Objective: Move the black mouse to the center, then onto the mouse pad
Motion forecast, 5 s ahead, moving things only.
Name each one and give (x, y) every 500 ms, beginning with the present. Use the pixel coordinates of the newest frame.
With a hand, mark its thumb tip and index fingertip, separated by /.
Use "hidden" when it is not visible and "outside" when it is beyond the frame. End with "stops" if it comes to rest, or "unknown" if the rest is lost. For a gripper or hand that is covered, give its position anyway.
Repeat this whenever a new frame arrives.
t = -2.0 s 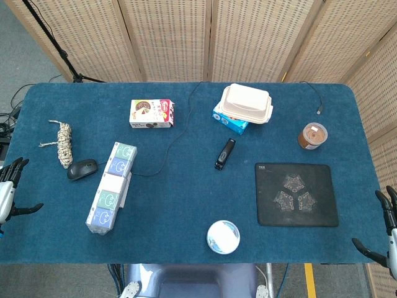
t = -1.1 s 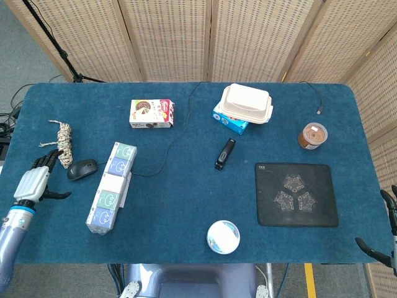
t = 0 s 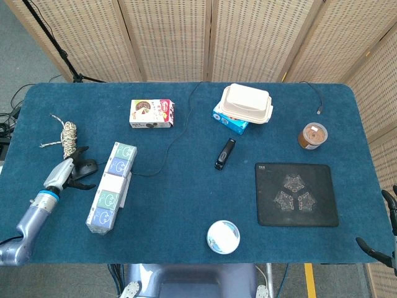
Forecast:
black wired mouse: (82, 169) (82, 169) (86, 173) (86, 174) (82, 169) (72, 148) (78, 122) (112, 120) (158, 140) (192, 163) (201, 174)
left robot hand: (96, 186)/(89, 147) (94, 189)/(87, 151) (91, 184)/(83, 151) (89, 185)/(83, 158) (85, 180)/(81, 158) (76, 160)/(70, 136) (82, 136)/(75, 110) (117, 135)/(110, 107) (163, 154)/(157, 127) (197, 176)/(190, 151) (204, 186)/(200, 163)
right robot hand: (356, 238)/(382, 191) (356, 238)/(382, 191) (355, 238)/(381, 191) (354, 239)/(379, 191) (354, 239)/(378, 191) (353, 239)/(377, 191) (351, 239)/(374, 191) (351, 238)/(373, 190) (354, 237)/(378, 189) stops

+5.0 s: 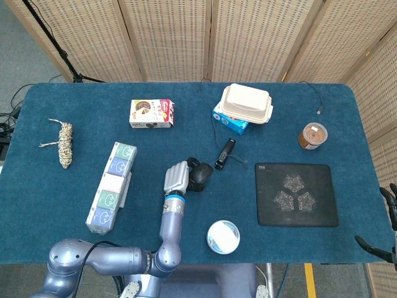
black wired mouse: (201, 174) (212, 183) stops
left robot hand: (204, 186)/(200, 163) (212, 196)/(205, 158) (213, 196)/(204, 153) (170, 182)/(164, 132) (101, 184)/(89, 134) (58, 200)/(40, 153) (45, 203)/(22, 156) (47, 202)/(23, 156) (48, 203)/(25, 157) stops
right robot hand: (355, 237)/(380, 188) (356, 236)/(381, 188) (356, 236)/(380, 188) (352, 232)/(375, 184) (334, 218)/(349, 167) (290, 216)/(286, 166) (247, 220)/(224, 175) (223, 216)/(194, 179) (216, 213)/(189, 178) (211, 211)/(185, 178) (214, 202)/(191, 173)

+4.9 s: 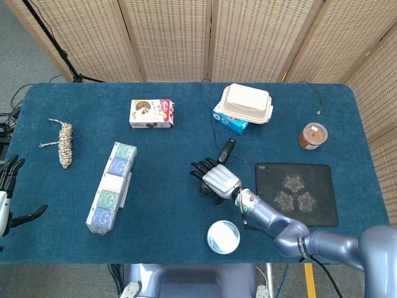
black wired mouse: (212, 183) (212, 183) (213, 184) (215, 185) (229, 181) (259, 172) (281, 171) (280, 175) (270, 178) (266, 178) (266, 178)
left robot hand: (47, 206)/(25, 159) (47, 206)/(24, 160) (47, 207)/(25, 160) (48, 208)/(28, 162) (53, 210)/(35, 164) (58, 212)/(43, 166) (61, 213)/(49, 166) stops
right robot hand: (215, 202)/(190, 173) (213, 199)/(194, 175) (215, 198)/(198, 177) (217, 198)/(202, 179) (232, 194)/(213, 176) (261, 185)/(242, 167) (284, 184)/(267, 166) (282, 188)/(266, 171) (272, 189)/(254, 173) (268, 189)/(248, 174) (265, 190)/(244, 174)

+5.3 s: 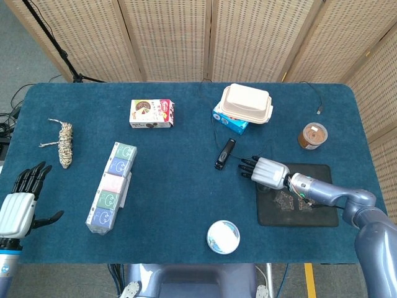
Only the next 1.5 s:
left robot hand: (63, 212)/(51, 166) (64, 212)/(53, 166) (62, 216)/(50, 169) (54, 222)/(43, 177)
right robot hand: (263, 191)/(241, 174) (263, 190)/(243, 170) (273, 185)/(249, 161) (324, 193)/(312, 153)

